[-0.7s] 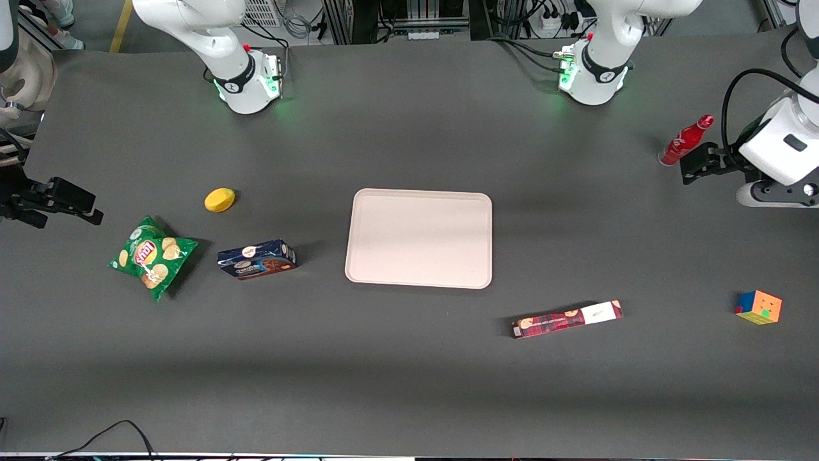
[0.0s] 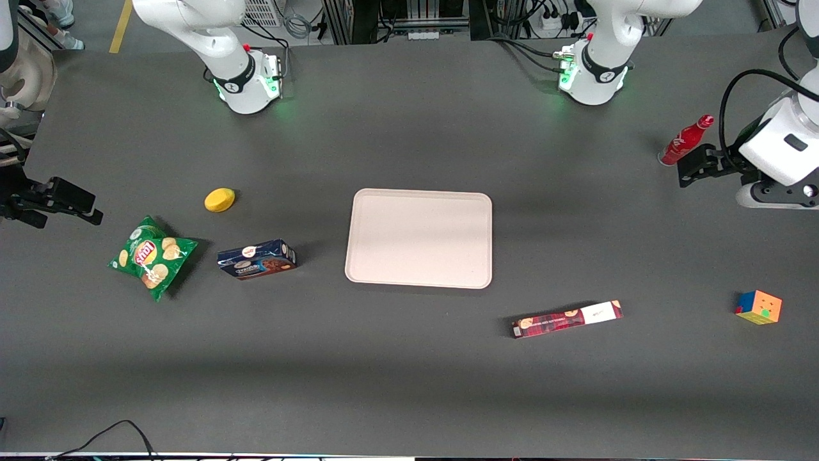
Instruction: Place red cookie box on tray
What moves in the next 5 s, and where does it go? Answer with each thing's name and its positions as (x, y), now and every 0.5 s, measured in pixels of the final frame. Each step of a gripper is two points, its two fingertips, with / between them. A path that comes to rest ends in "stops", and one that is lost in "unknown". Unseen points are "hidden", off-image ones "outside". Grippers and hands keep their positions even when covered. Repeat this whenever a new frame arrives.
red cookie box: (567, 319) (567, 319) (567, 319) (567, 319) (567, 319) (567, 319) (567, 319) (567, 319) (569, 321) (576, 322) (584, 301)
gripper: (680, 182)/(736, 182) (662, 195)/(715, 197) (627, 217)/(665, 247) (610, 259)/(635, 296) (573, 278)/(593, 313) (561, 292)/(579, 326) (555, 298)/(571, 332) (554, 303)/(570, 336) (558, 313)/(566, 331) (568, 317)/(572, 324) (574, 291)/(581, 298)

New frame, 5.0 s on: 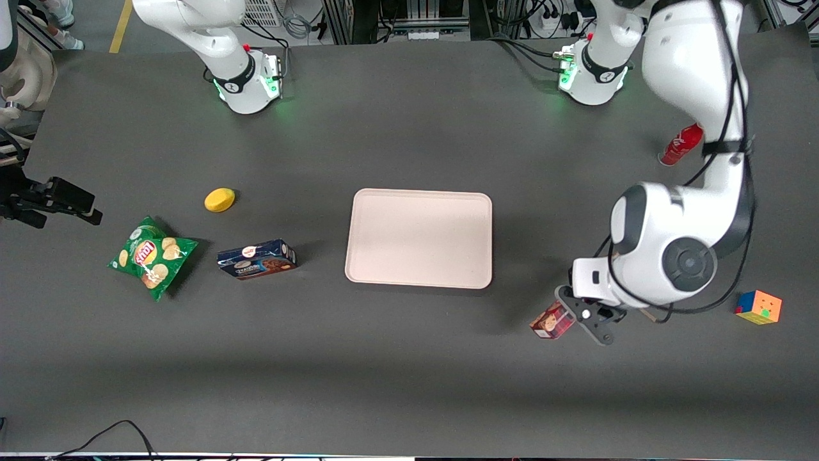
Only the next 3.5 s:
red cookie box: (585, 302) (542, 256) (502, 232) (480, 230) stops
gripper: (574, 292)/(581, 299) (543, 248)/(552, 252) (487, 234)/(496, 235) (471, 228)/(479, 229) (467, 229)/(475, 230) (466, 233)/(477, 234) (455, 237)/(490, 239) (504, 241)/(545, 246)

